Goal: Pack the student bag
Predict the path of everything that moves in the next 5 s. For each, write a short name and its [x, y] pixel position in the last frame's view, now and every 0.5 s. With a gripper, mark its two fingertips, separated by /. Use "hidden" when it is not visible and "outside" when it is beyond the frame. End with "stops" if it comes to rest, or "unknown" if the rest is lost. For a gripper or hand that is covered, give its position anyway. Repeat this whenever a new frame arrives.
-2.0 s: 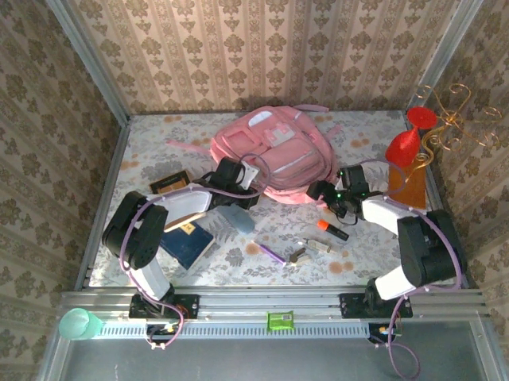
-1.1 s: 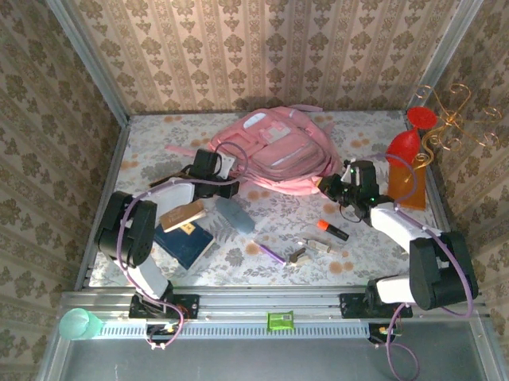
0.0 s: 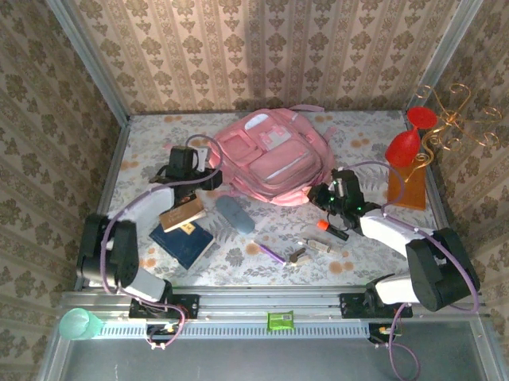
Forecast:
pink backpack: [272, 156] [270, 158] [270, 160] [270, 158] [272, 154] [269, 155] [250, 151] [245, 148] stops
robot's left gripper: [209, 174]/[220, 175] [254, 179]/[270, 189] [277, 198]/[286, 209] [280, 200]/[280, 200] [266, 168]/[266, 168] [236, 133]/[236, 133] [214, 172]/[226, 172] [156, 212]/[175, 201] [153, 208]/[170, 197] [160, 210]/[174, 199] [162, 205]/[173, 194]
robot's right gripper: [310, 193]/[311, 193] [304, 202]/[305, 202] [306, 203]/[307, 203] [306, 205]/[307, 205] [304, 194]/[307, 195] [298, 204]/[303, 206] [297, 197]/[313, 199] [220, 215]/[238, 209] [189, 205]/[207, 200] [189, 202]/[200, 200] [193, 200]/[198, 199]

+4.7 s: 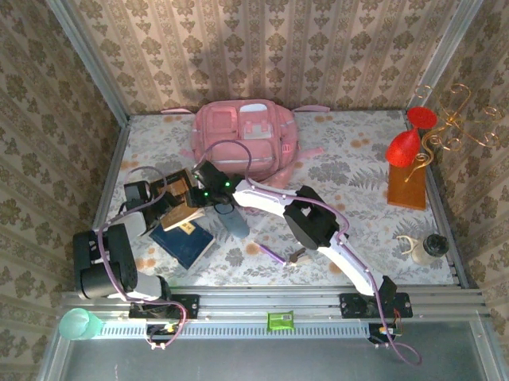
brown and black book: [177, 199] [178, 195] [178, 190] [183, 171] [220, 140] [241, 133] [239, 133] [236, 133] [258, 142] [306, 144] [305, 154]
robot's left gripper: [160, 209]/[172, 199] [162, 199]/[172, 188] [169, 197]/[172, 193] [163, 174]/[164, 173] [213, 148]/[214, 147] [220, 140]/[221, 140] [215, 135]/[215, 135] [216, 140]/[216, 139] [223, 157]/[229, 153] [240, 173]/[254, 181] [242, 178]/[248, 182]
robot's right gripper: [190, 202]/[198, 201] [195, 200]/[199, 200] [196, 199]/[200, 199] [197, 181]/[216, 178] [234, 168]/[248, 175] [241, 154]/[246, 160] [250, 144]/[250, 149] [255, 144]/[255, 148] [276, 152]/[276, 153] [315, 153]/[316, 154] [314, 162]/[316, 164]

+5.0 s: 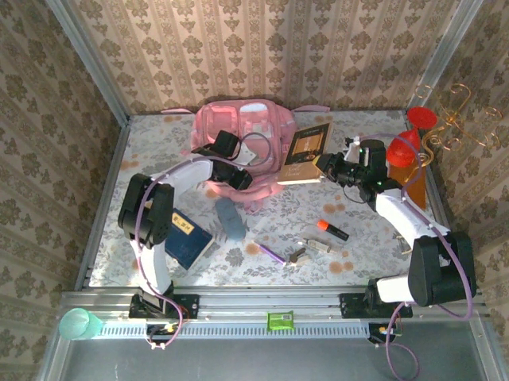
pink backpack: [245, 148] [247, 150] [249, 151] stops
brown and black book: [305, 154] [291, 155] [276, 155] [265, 154] [264, 146] [264, 140] hidden hidden hidden hidden hidden
robot's left gripper: [243, 178]/[248, 182] [245, 160]/[245, 160] [250, 129]/[250, 129] [256, 126]/[257, 126] [265, 125]/[265, 125] [262, 125]/[262, 125] [221, 168]/[236, 168] [154, 221]/[174, 207] [152, 239]/[170, 222] [159, 238]/[173, 221] [159, 237]/[173, 221]
robot's right gripper: [314, 162]/[316, 164] [316, 172]/[318, 174] [286, 185]/[287, 187] [271, 156]/[272, 158] [260, 142]/[262, 145] [278, 144]/[286, 152] [269, 170]/[283, 170] [194, 224]/[209, 215] [192, 234]/[207, 225] [196, 229]/[201, 228] [192, 226]/[196, 225]

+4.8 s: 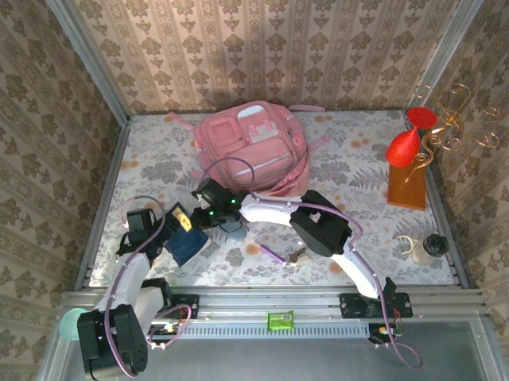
dark blue book with yellow label: [182, 234] [182, 233] [181, 209] [195, 182] [211, 172] [228, 169] [284, 151] [323, 156] [321, 164] [311, 173] [287, 159]
robot's left gripper: [159, 237]/[173, 221] [158, 237]/[173, 221] [147, 204]/[161, 186] [175, 179]/[183, 167] [200, 168]/[201, 168] [221, 164]/[221, 164] [236, 162]/[246, 160] [259, 166]/[275, 177] [264, 172]/[266, 174] [243, 135]/[244, 135] [251, 130]/[251, 130]
robot's right gripper: [194, 226]/[196, 225] [194, 226]/[195, 225] [194, 202]/[195, 202] [216, 169]/[216, 169] [228, 169]/[231, 170] [237, 169]/[245, 171] [281, 156]/[281, 156] [330, 159]/[331, 160] [330, 166]/[331, 168] [321, 176]/[322, 177] [285, 166]/[286, 167]

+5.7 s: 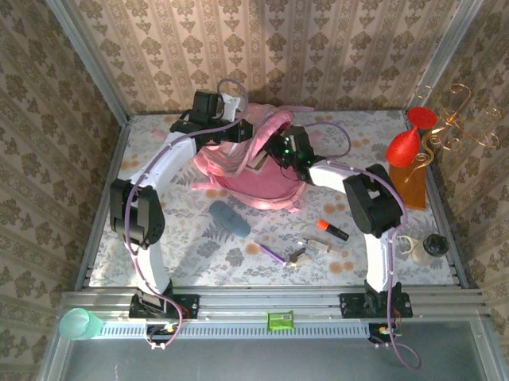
pink backpack: [252, 156] [253, 156] [256, 154] [258, 151] [258, 151] [258, 151] [262, 151] [267, 152] [270, 153] stops
robot's left gripper: [254, 130]/[255, 130] [263, 146]/[263, 146] [276, 152]/[276, 152] [259, 157]/[273, 157] [208, 184]/[223, 178] [219, 181]/[229, 176] [230, 177]/[230, 177] [238, 175]/[239, 175] [240, 173]/[240, 173] [240, 173]/[240, 172] [241, 177]/[241, 177]
robot's right gripper: [265, 142]/[271, 150] [301, 164]/[314, 168] [307, 183]/[314, 185] [327, 158]/[337, 161] [304, 173]/[318, 174] [296, 185]/[311, 185] [269, 201]/[282, 196] [247, 212]/[257, 206] [245, 201]/[255, 195] [247, 192]/[253, 188] [259, 196]/[260, 196]

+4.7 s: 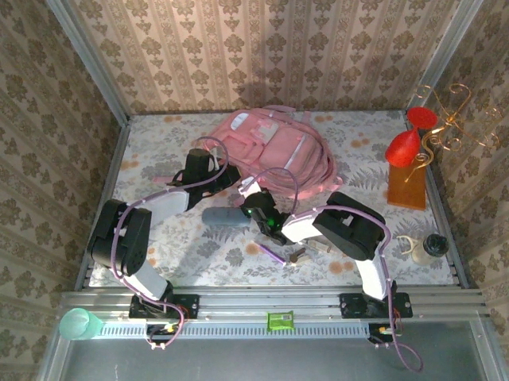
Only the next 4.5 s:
pink backpack: [272, 153] [273, 155] [264, 157] [260, 157] [257, 157] [256, 157] [256, 158] [252, 159] [249, 160] [248, 160]
robot's left gripper: [240, 173]/[240, 172] [240, 177]/[240, 177] [222, 177]/[222, 177] [206, 174]/[218, 172] [250, 178]/[258, 191] [267, 189]/[270, 199] [267, 194]/[267, 194] [253, 190]/[253, 190] [253, 185]/[259, 202] [276, 188]/[278, 198]
robot's right gripper: [251, 189]/[252, 189] [265, 200]/[265, 200] [288, 206]/[289, 206] [279, 212]/[279, 212] [278, 207]/[278, 207] [278, 205]/[278, 205] [289, 204]/[290, 204] [298, 194]/[299, 194] [289, 201]/[289, 201] [286, 202]/[286, 201]

